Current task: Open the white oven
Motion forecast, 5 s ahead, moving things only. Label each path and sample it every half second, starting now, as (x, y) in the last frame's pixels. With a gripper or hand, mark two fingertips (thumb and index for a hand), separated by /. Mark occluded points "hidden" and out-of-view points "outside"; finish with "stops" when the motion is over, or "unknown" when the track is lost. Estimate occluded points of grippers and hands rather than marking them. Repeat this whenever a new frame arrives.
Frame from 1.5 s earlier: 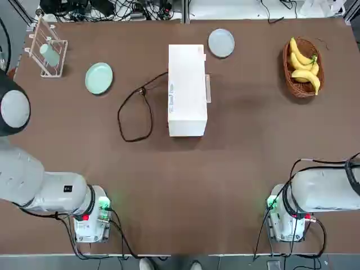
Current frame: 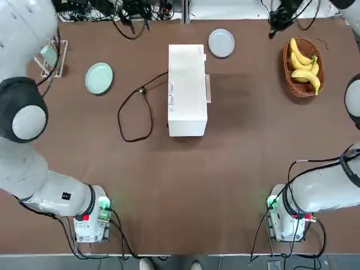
white oven door: (206, 100) (206, 100) (206, 100) (206, 100) (206, 100) (207, 100) (208, 100) (210, 101) (216, 105) stops
left gripper: (134, 34)/(149, 30) (156, 57)/(165, 55) (178, 79)/(181, 79) (179, 79)/(182, 78) (179, 79)/(182, 78) (179, 79)/(182, 78) (179, 79)/(182, 78) (179, 79)/(182, 78) (179, 79)/(182, 78) (160, 63)/(168, 61) (141, 46)/(155, 43)
right gripper: (269, 37)/(272, 39) (239, 60)/(241, 62) (209, 83)/(211, 85) (210, 84)/(212, 86) (207, 88)/(209, 91) (209, 89)/(210, 91) (210, 89)/(212, 91) (215, 90)/(217, 92) (232, 93)/(233, 95) outside outside
human hand: outside outside outside outside outside outside outside outside (192, 264)/(200, 250) (198, 265)/(204, 254) (203, 267)/(208, 257)

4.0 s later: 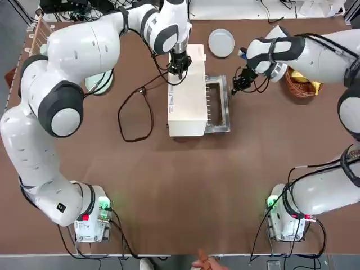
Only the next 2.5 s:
left gripper: (179, 79)/(182, 78) (160, 63)/(168, 61) (141, 46)/(155, 43) (122, 29)/(142, 25) outside outside
human hand: (192, 264)/(200, 250) (198, 265)/(204, 254) (203, 267)/(208, 257) (208, 268)/(211, 261) outside outside

